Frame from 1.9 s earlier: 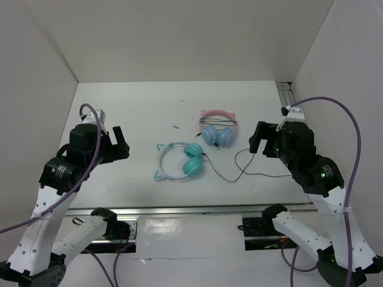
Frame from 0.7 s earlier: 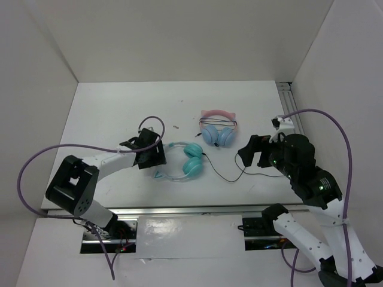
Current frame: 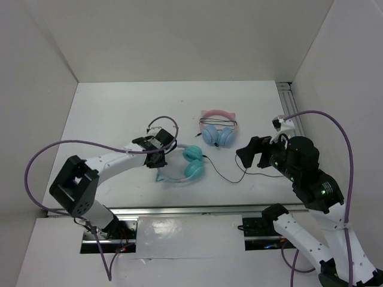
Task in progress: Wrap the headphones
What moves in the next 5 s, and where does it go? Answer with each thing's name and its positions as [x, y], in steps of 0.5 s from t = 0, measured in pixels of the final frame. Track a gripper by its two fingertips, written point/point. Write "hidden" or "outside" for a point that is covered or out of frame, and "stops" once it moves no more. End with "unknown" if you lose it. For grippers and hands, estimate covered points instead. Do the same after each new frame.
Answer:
teal cat-ear headphones: [181, 163] [157, 142] [137, 131] [132, 131] [141, 144] [175, 174] [188, 188] [183, 192] [182, 197] [181, 172] [176, 136]
black headphone cable: [244, 169] [240, 166] [234, 162] [229, 162] [235, 160] [240, 169] [238, 174] [235, 176] [227, 178] [205, 166] [186, 147]
robot's left gripper: [156, 164]/[158, 164] [122, 133]/[125, 132] [105, 130]/[108, 130] [98, 131]/[102, 131] [102, 139]/[106, 139] [151, 154]/[154, 155] [170, 166]/[172, 168] [166, 165]/[168, 168] [169, 170]/[170, 173] [161, 148]/[163, 150] [145, 128]/[148, 128]
robot's right gripper: [237, 150]/[257, 146] [220, 158]/[232, 145] [199, 154]/[208, 140] [185, 160]/[187, 157] [199, 148]/[199, 148] [209, 141]/[209, 141] [205, 151]/[205, 151] [197, 160]/[198, 160] [184, 172]/[192, 159] [174, 169]/[176, 165] [170, 177]/[170, 177]

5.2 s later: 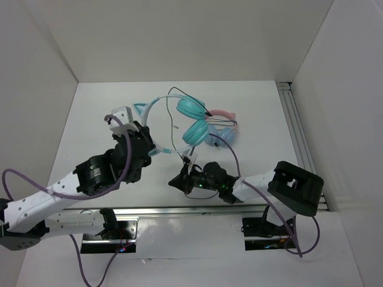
teal cat-ear headphones: [174, 124] [162, 115] [165, 144] [177, 179] [174, 191] [171, 180] [177, 167] [176, 158] [170, 151] [163, 147] [160, 148]
black headphone cable: [181, 141] [170, 140] [174, 158] [185, 174] [186, 177] [180, 174] [182, 161] [181, 152] [176, 146] [170, 142] [168, 142]
robot's left gripper: [143, 127]/[146, 126] [131, 123]/[134, 122] [133, 142]/[136, 142] [154, 164]/[157, 165] [153, 172]/[155, 174] [149, 160]/[151, 162] [152, 147]/[155, 148] [148, 140]/[151, 141] [140, 138]/[143, 139] [132, 137]/[135, 138] [131, 138]/[134, 138]
robot's right gripper: [169, 182]/[169, 182] [164, 187]/[164, 187] [171, 171]/[171, 171] [191, 155]/[191, 155] [205, 139]/[205, 139] [192, 146]/[192, 146] [169, 162]/[172, 158] [169, 166]/[171, 163] [171, 171]/[175, 167] [174, 173]/[177, 170] [170, 171]/[175, 166]

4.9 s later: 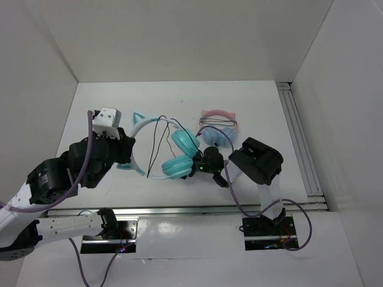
teal cat-ear headphones: [160, 148] [158, 147] [156, 145] [156, 127] [156, 124] [164, 138] [172, 162] [176, 182] [182, 187] [180, 192] [176, 187]
black headphone cable: [168, 142] [166, 142] [164, 140] [159, 129] [159, 132] [166, 144] [173, 162] [181, 177] [184, 182] [183, 186] [180, 185]
robot's left gripper: [131, 138]/[134, 138] [128, 138]/[131, 139] [126, 138]/[129, 138] [121, 129]/[124, 128] [127, 124]/[130, 123] [138, 132]/[141, 132] [150, 142]/[153, 143] [158, 164]/[160, 166] [162, 172]/[164, 174] [160, 172]/[162, 174] [157, 167]/[159, 169]
robot's right gripper: [170, 172]/[175, 167] [171, 169]/[172, 168] [173, 171]/[174, 170] [173, 181]/[173, 181] [170, 193]/[171, 192] [169, 188]/[169, 187] [179, 178]/[179, 176] [193, 162]/[194, 161] [197, 157]/[198, 156] [196, 162]/[201, 156] [197, 160]/[208, 151]

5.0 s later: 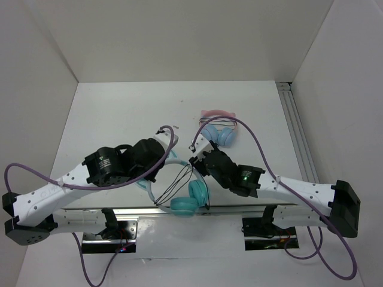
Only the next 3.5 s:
teal cat-ear headphones: [176, 187] [174, 171] [173, 155] [165, 127] [168, 128] stops
black headphone cable: [180, 185] [177, 168] [175, 151] [166, 124] stops
robot's left gripper: [156, 166]/[159, 168] [151, 156]/[154, 157] [147, 146]/[150, 146] [142, 128]/[144, 128] [145, 126]/[151, 126] [136, 109]/[156, 107] [104, 129]/[124, 133] [98, 154]/[119, 159]
robot's right gripper: [198, 160]/[208, 151] [211, 144]/[232, 137] [220, 135]/[243, 132] [218, 137]/[241, 133] [220, 139]/[243, 135] [222, 138]/[244, 134] [261, 137]/[284, 133] [278, 147]/[300, 144]

